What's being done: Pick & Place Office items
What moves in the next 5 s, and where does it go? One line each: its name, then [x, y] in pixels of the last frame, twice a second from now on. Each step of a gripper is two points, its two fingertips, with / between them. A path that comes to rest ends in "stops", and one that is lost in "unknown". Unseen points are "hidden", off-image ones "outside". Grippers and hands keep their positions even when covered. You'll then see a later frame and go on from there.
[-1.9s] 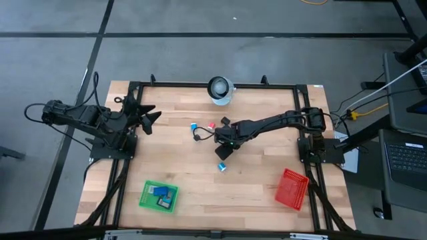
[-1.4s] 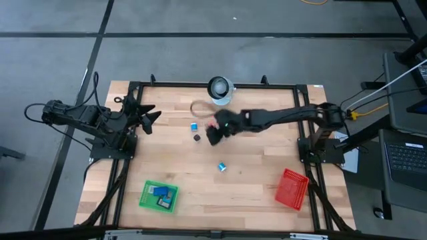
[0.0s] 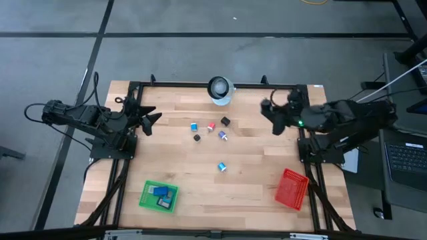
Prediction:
black knob with metal shaft: [263, 112] [277, 142] hidden hidden hidden hidden [291, 198] stops
robot's right gripper: [262, 113]/[266, 111] [281, 152]/[285, 148] [294, 173]/[298, 168] [293, 193]/[298, 189] [290, 195]/[297, 191] [275, 187]/[283, 185] [263, 132]/[265, 132] [228, 119]/[234, 114] [212, 123]/[218, 117] [212, 133]/[219, 126] [215, 133]/[221, 127]

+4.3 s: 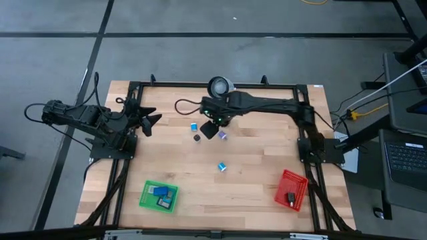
purple knob: [223, 135] [223, 135] [223, 135] [223, 135] [223, 135] [223, 135] [189, 112] [203, 99] [231, 95] hidden hidden
robot's right gripper: [212, 129]/[218, 123] [213, 132]/[219, 126] [217, 136]/[225, 129] [219, 141]/[226, 135] [218, 140]/[225, 134] [220, 139]/[223, 136] [179, 121]/[181, 119] [194, 89]/[193, 86] [255, 112]/[258, 109] [278, 154]/[283, 151] [288, 188]/[293, 186]

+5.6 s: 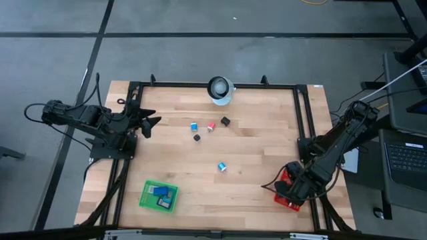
robot's right gripper: [286, 191]/[299, 188] [262, 175]/[271, 174] [224, 137]/[230, 136] [215, 149]/[223, 144] [218, 168]/[226, 161] [218, 170]/[226, 164] [218, 169]/[225, 163] [220, 166]/[224, 163] [188, 133]/[191, 132] [215, 115]/[219, 112] [268, 149]/[273, 147]

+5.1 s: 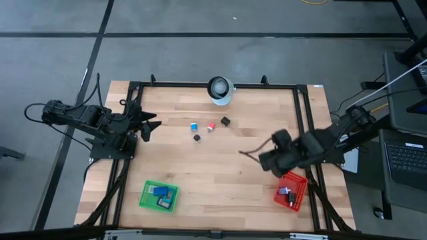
black knob with metal shaft: [292, 198] [292, 198] [292, 198] [292, 198] [282, 192] stops
purple knob: [284, 191] hidden hidden hidden [273, 187] stops
red plastic basket: [291, 190] [291, 190] [291, 190] [290, 190] [282, 185] stops
robot's right gripper: [272, 156]/[277, 154] [281, 188]/[286, 187] [283, 187]/[289, 187] [282, 185]/[294, 183] [237, 155]/[245, 155] [224, 135]/[232, 132] [225, 135]/[231, 130] [220, 120]/[228, 114] [220, 127]/[228, 121] [222, 128]/[228, 124] [224, 126]/[224, 126]

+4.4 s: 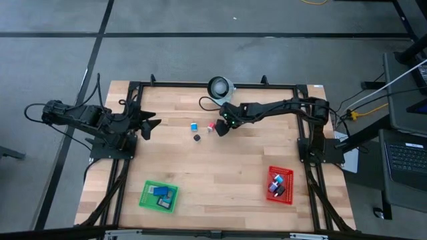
black knob: hidden hidden [221, 122] [223, 122] [253, 143] hidden hidden hidden [284, 190] stops
robot's right gripper: [221, 128]/[228, 124] [224, 126]/[224, 126] [223, 131]/[223, 131] [223, 129]/[223, 129] [261, 148]/[261, 148] [288, 179]/[288, 179] [285, 194]/[289, 192] [257, 168]/[265, 166] [219, 130]/[226, 129] [199, 128]/[207, 124] [202, 130]/[210, 126]

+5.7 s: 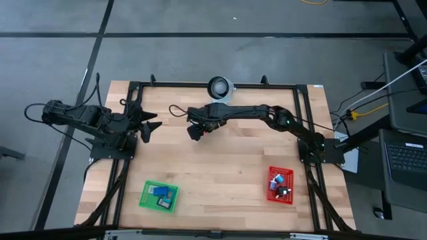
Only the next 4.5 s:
pink knob: [204, 131] hidden hidden hidden [223, 104] hidden hidden hidden hidden hidden
robot's right gripper: [200, 133]/[208, 130] [201, 134]/[208, 131] [201, 133]/[205, 131] [191, 113]/[195, 110] [247, 111]/[251, 108] [263, 164]/[268, 161] [267, 190]/[272, 189] [275, 180]/[280, 179] [275, 182]/[285, 180] [265, 175]/[277, 174]

